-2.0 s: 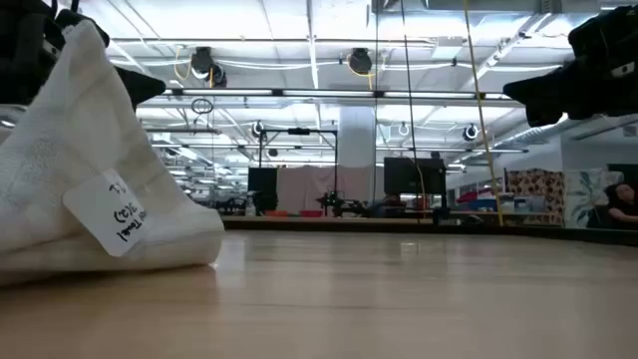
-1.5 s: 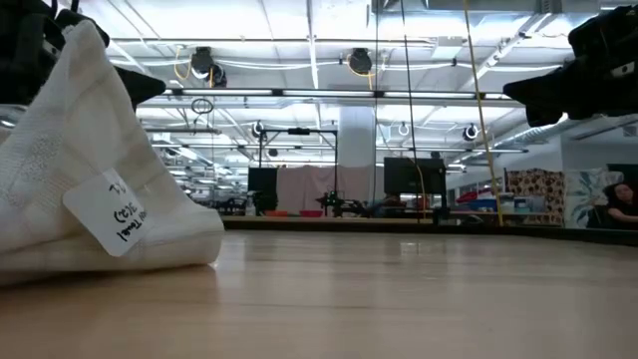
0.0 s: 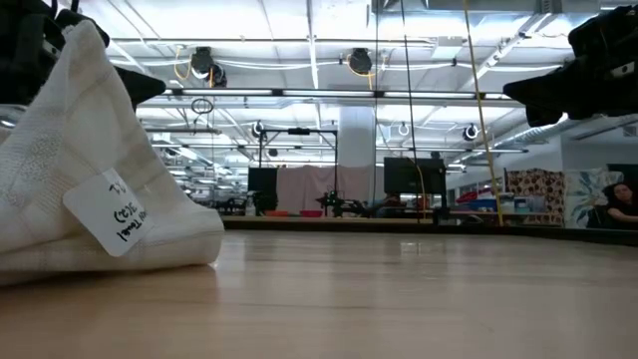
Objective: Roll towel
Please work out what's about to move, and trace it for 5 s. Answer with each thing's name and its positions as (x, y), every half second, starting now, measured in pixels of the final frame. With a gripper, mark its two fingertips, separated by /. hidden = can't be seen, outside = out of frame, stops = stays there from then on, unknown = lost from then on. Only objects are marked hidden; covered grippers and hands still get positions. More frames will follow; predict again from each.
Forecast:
cream plaid towel: (88, 184) (88, 184) (88, 184) (88, 184) (88, 184) (88, 184) (88, 184) (88, 184) (88, 184) (85, 186) (69, 196)
robot's left gripper: (163, 90)/(162, 88) (163, 90)/(162, 88) (164, 89)/(162, 88) (164, 89)/(162, 87) (164, 89)/(162, 87) (164, 89)/(162, 88) (165, 48)/(164, 46) outside (123, 12)/(118, 6) (89, 133)/(9, 84) outside
robot's right gripper: (504, 90)/(504, 90) (504, 89)/(504, 89) (507, 83)/(507, 83) outside outside outside (421, 40)/(421, 40) (391, 122)/(391, 122) (413, 228)/(413, 228) (388, 207)/(388, 207) (385, 205)/(385, 205)

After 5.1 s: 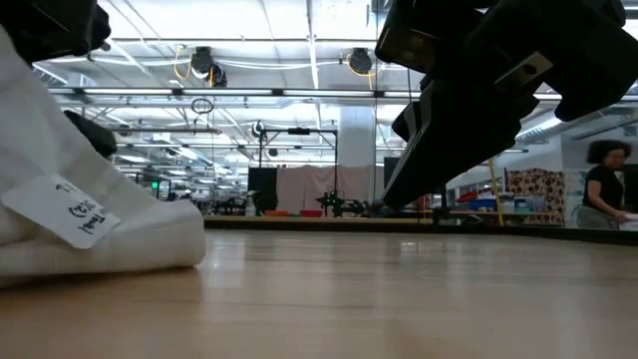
cream plaid towel: (66, 197) (99, 184) (161, 176) (220, 177) (226, 177) (227, 176) (231, 176) (245, 187) (254, 187) (298, 198) (312, 199)
robot's left gripper: outside (154, 67)/(153, 66) (262, 16)/(262, 16) (283, 22)/(283, 22) (286, 25)/(286, 25) (289, 15)/(289, 15) (291, 12)/(290, 11) (291, 21)/(287, 17) (289, 22)/(284, 15) (297, 51)/(288, 46) (301, 140)/(293, 146)
robot's right gripper: (385, 205)/(385, 205) (374, 198)/(374, 198) (313, 121)/(313, 121) (323, 120)/(323, 120) (325, 85)/(339, 87) (318, 145)/(325, 143) (335, 67)/(335, 67) (366, 102)/(366, 102) (367, 84)/(367, 84) (373, 53)/(373, 53) (375, 52)/(375, 52)

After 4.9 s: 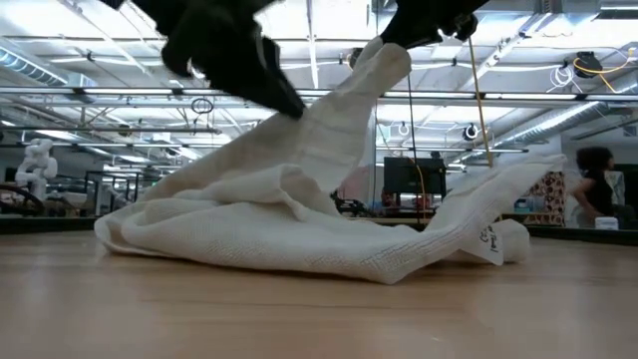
cream plaid towel: (311, 199) (314, 198) (301, 188) (266, 189) (277, 187) (299, 183) (321, 179) (412, 183) (455, 185) (471, 187) (482, 179)
robot's left gripper: (305, 117)/(298, 121) (287, 141)/(287, 142) (261, 84)/(261, 85) (256, 42)/(255, 42) (277, 85)/(276, 85) (279, 84)/(278, 84) (310, 50)/(309, 49) (315, 60)/(311, 56) (324, 101)/(323, 101) (384, 12)/outside (355, 92)/(365, 95)
robot's right gripper: (373, 52)/(374, 52) (385, 49)/(385, 49) (397, 90)/(397, 90) (416, 124)/(416, 122) (397, 50)/(396, 59) (357, 150)/(366, 122) (366, 13)/(367, 12) outside outside outside outside

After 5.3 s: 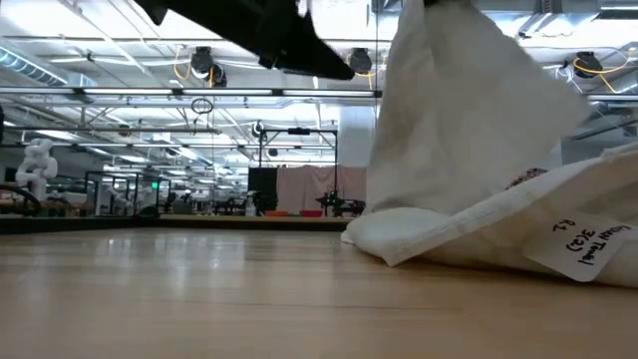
cream plaid towel: (486, 172) (480, 182) (480, 182) (480, 182) (480, 183) (478, 187) (477, 195) (477, 207) (475, 206) (473, 206) (461, 203)
robot's left gripper: (349, 73)/(354, 71) (377, 23)/(383, 9) (373, 59)/(382, 55) (387, 42)/(388, 43) (388, 42)/(388, 42) (384, 53)/(384, 53) (361, 97)/(361, 97) (360, 106)/(360, 107) (339, 128)/(338, 129) (346, 118)/(346, 119) (339, 119)/(339, 120)
robot's right gripper: (414, 7)/(414, 7) (398, 33)/(398, 33) (395, 34)/(395, 34) (397, 34)/(397, 34) (419, 45)/(421, 49) (515, 128)/(510, 127) (487, 139)/(486, 139) (495, 163)/(494, 162) (482, 204)/(483, 199) (465, 214)/(466, 211) (441, 160)/(441, 160)

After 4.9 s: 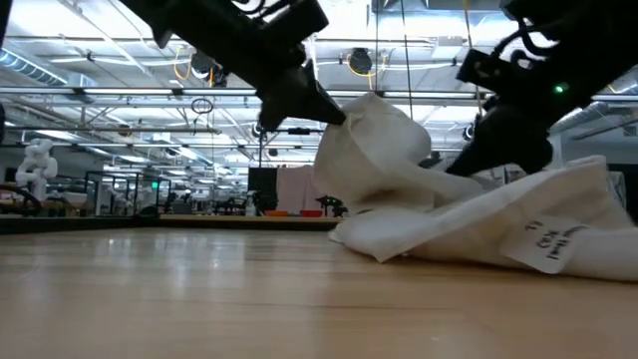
cream plaid towel: (467, 207) (451, 201) (444, 209) (433, 204) (433, 205) (433, 207) (413, 197) (401, 195) (421, 215) stops
robot's left gripper: (344, 117)/(344, 118) (297, 139)/(298, 139) (274, 178)/(274, 180) (303, 164)/(299, 165) (326, 207)/(330, 224) (335, 223)/(336, 226) (312, 89)/(312, 90) (297, 113)/(297, 113) (281, 197)/(279, 205) (311, 148)/(305, 166) (330, 201)/(319, 223)
robot's right gripper: (445, 173)/(445, 173) (435, 129)/(435, 129) (428, 156)/(428, 156) (403, 120)/(403, 120) (401, 119)/(401, 119) (398, 123)/(399, 123) (398, 145)/(399, 145) (392, 137)/(392, 137) (395, 143)/(395, 143) stops

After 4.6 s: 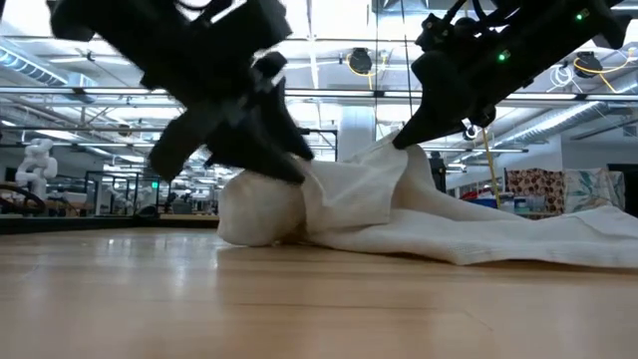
cream plaid towel: (419, 215) (419, 215) (419, 215) (396, 202) (374, 197) (369, 203) (368, 210) (367, 213) (367, 213) (366, 212) (361, 210)
robot's left gripper: (312, 161)/(301, 184) (332, 199)/(324, 216) (328, 194)/(315, 219) (331, 136)/(331, 136) (324, 101)/(324, 101) (312, 114)/(312, 114) (279, 168)/(278, 168) (278, 168)/(278, 168) (280, 166)/(279, 166) (284, 161)/(284, 162) (272, 163)/(272, 164)
robot's right gripper: (396, 145)/(397, 145) (396, 145)/(397, 145) (396, 146)/(396, 146) (382, 118)/(382, 118) (377, 115)/(380, 116) (386, 157)/(389, 158) (399, 198)/(406, 202) (388, 178)/(396, 196) (388, 184)/(397, 203) (367, 211)/(376, 224) (357, 138)/(357, 138)

